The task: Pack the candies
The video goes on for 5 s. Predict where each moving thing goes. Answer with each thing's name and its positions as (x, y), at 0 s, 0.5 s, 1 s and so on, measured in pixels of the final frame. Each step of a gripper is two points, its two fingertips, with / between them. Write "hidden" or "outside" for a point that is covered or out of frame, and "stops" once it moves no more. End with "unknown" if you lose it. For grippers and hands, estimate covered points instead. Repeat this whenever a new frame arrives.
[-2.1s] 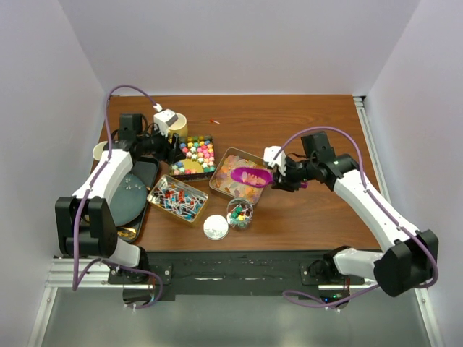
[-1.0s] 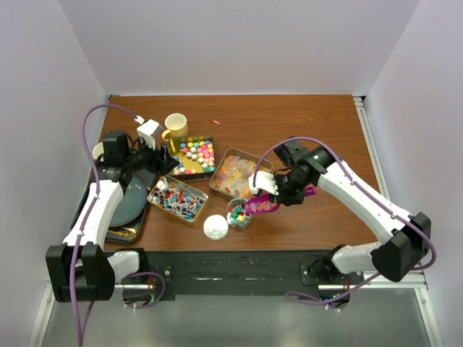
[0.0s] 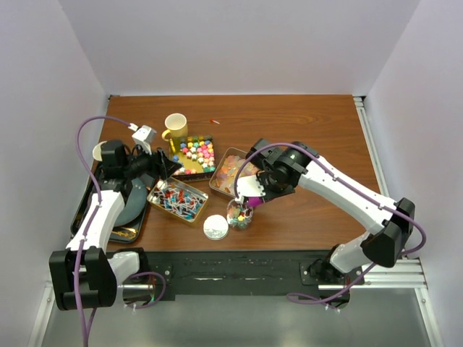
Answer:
purple plastic scoop: (265, 194) (290, 176) (316, 158) (314, 156) stops
round silver jar lid: (216, 227) (216, 227) (216, 227) (216, 227) (216, 227) (216, 228) (217, 228) (215, 210) (226, 200) (237, 202) (244, 211)
robot's left gripper: (168, 159)/(180, 164) (176, 163)/(188, 169) (195, 179)/(206, 196) (209, 198)/(212, 222) (217, 211)/(215, 235) (218, 216)/(215, 239) (218, 217)/(216, 239) (214, 196)/(214, 219) (226, 187)/(224, 210) (241, 188)/(235, 211) (247, 198)/(240, 220)
robot's right gripper: (283, 190)/(281, 183) (308, 165)/(312, 160) (316, 165)/(321, 163) (303, 162)/(321, 156) (298, 147)/(318, 142) (296, 148)/(315, 142) (294, 149)/(313, 144) (293, 141)/(312, 135) (291, 145)/(309, 140) (288, 151)/(305, 146) (288, 153)/(304, 149)

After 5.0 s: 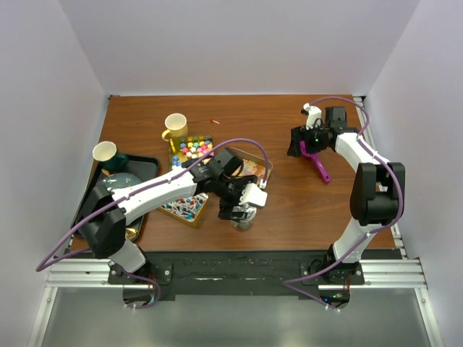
glass candy jar: (242, 217) (243, 217) (243, 217) (241, 217) (234, 216) (234, 212) (234, 211) (242, 218) (249, 218) stops
round silver jar lid: (244, 211) (244, 212) (244, 212) (241, 212) (234, 212) (234, 207) (234, 206) (242, 214) (249, 213) stops
robot's left gripper: (247, 198)/(240, 220) (246, 199)/(240, 222) (246, 198)/(242, 222) (238, 199)/(237, 224) (225, 203)/(228, 227) (221, 203)/(232, 224) (220, 206)/(232, 227) (233, 211)/(240, 235) (244, 211)/(250, 235) stops
robot's right gripper: (288, 153)/(304, 148) (288, 160)/(304, 155) (287, 163)/(303, 158) (288, 165)/(304, 160) (298, 156)/(316, 147) (306, 148)/(324, 136) (305, 152)/(323, 140) (277, 171)/(277, 171) (258, 208)/(258, 208) (252, 221)/(252, 221) (248, 219)/(248, 219)

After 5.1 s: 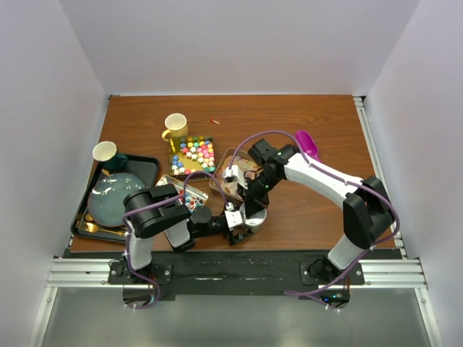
robot's right gripper: (247, 216)/(247, 216) (252, 210)/(252, 210) (263, 205)/(263, 205) (272, 207)/(274, 191) (268, 214)/(256, 192) (268, 220)/(253, 199) (294, 235)/(280, 214) (271, 203)/(262, 180) (269, 215)/(250, 197) (269, 218)/(250, 201) (265, 221)/(256, 200)

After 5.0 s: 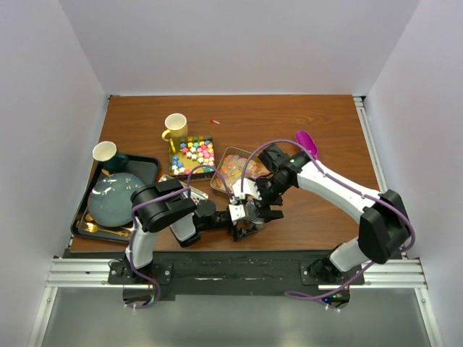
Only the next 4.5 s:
robot's left gripper: (252, 208)/(257, 229) (251, 206)/(257, 227) (251, 206)/(257, 227) (252, 206)/(257, 228) (252, 206)/(257, 228) (252, 206)/(258, 227) (253, 207)/(258, 229) (249, 207)/(254, 230) (232, 198)/(238, 221) (226, 150)/(239, 170)
robot's right gripper: (264, 221)/(257, 200) (259, 222)/(265, 201) (274, 213)/(281, 191) (269, 216)/(254, 195) (265, 220)/(248, 199) (263, 219)/(249, 200) (258, 221)/(255, 199) (256, 219)/(256, 197) (260, 217)/(262, 192) (282, 168)/(305, 159)

